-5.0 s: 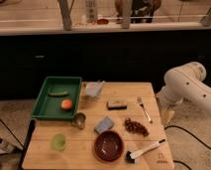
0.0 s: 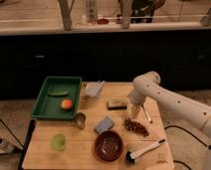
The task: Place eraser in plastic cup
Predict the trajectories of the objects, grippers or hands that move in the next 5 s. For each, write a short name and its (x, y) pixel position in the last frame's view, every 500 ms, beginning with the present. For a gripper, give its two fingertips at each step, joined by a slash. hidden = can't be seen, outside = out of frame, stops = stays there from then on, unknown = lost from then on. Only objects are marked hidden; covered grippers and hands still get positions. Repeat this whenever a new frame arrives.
robot's right gripper: (133, 118)/(128, 99) (131, 118)/(126, 99) (130, 118)/(126, 99) (129, 118)/(125, 99) (128, 118)/(124, 100) (127, 118)/(123, 100) stops

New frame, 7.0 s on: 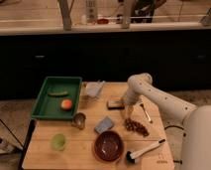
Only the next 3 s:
robot's right gripper: (126, 118)/(122, 101) (126, 118)/(122, 101) (126, 118)/(122, 101) (126, 118)/(122, 101) (122, 116)/(117, 100) (120, 114)/(116, 103) (117, 109)/(117, 108)

